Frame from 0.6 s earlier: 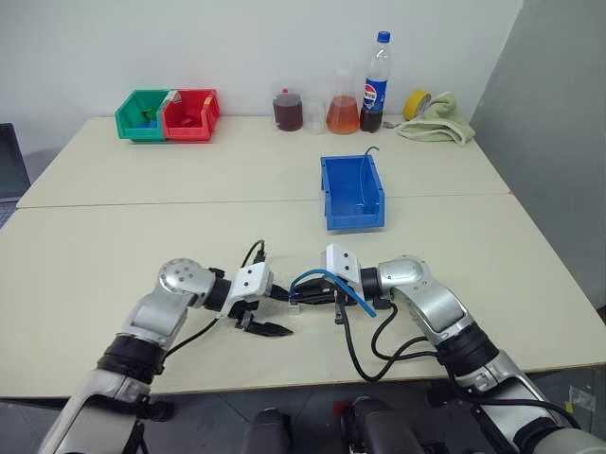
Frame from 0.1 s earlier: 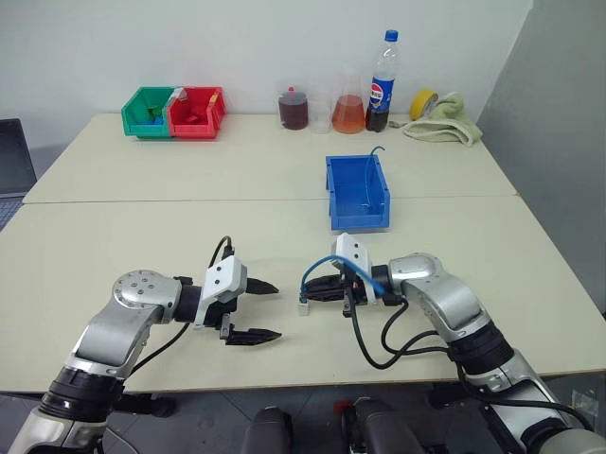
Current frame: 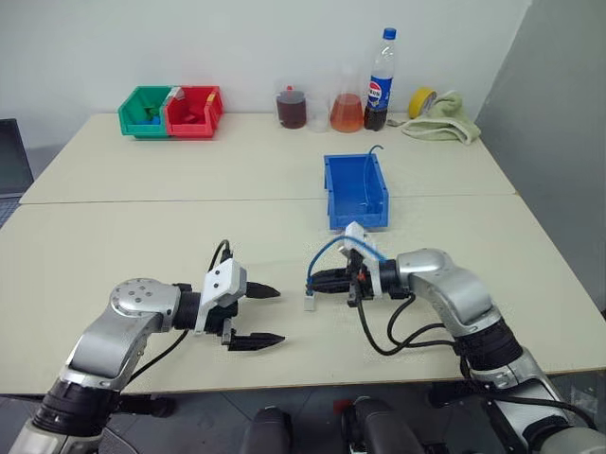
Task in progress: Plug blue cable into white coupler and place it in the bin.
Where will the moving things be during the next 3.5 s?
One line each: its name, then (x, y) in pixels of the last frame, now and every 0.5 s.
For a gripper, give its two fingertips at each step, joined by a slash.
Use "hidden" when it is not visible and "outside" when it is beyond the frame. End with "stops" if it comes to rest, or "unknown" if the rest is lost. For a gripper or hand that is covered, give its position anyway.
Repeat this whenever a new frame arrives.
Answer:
blue cable: (341, 253) (350, 213) (360, 172) (367, 141) (344, 149) (320, 156) (330, 163) (334, 163)
white coupler: (310, 302) (327, 265) (344, 227) (358, 199) (354, 201) (350, 204) (344, 207) (340, 208)
left gripper: (281, 294)/(286, 338) (289, 278)/(302, 316) (297, 261)/(317, 294) (302, 250)/(329, 277) (302, 245)/(328, 274) (301, 241)/(328, 270) (254, 245)/(294, 261) (196, 249)/(251, 250)
right gripper: (307, 286)/(307, 279) (324, 248)/(325, 242) (342, 210)/(343, 205) (356, 181)/(358, 176) (352, 166)/(365, 159) (347, 152)/(371, 143) (365, 183)/(395, 171) (387, 224)/(425, 208)

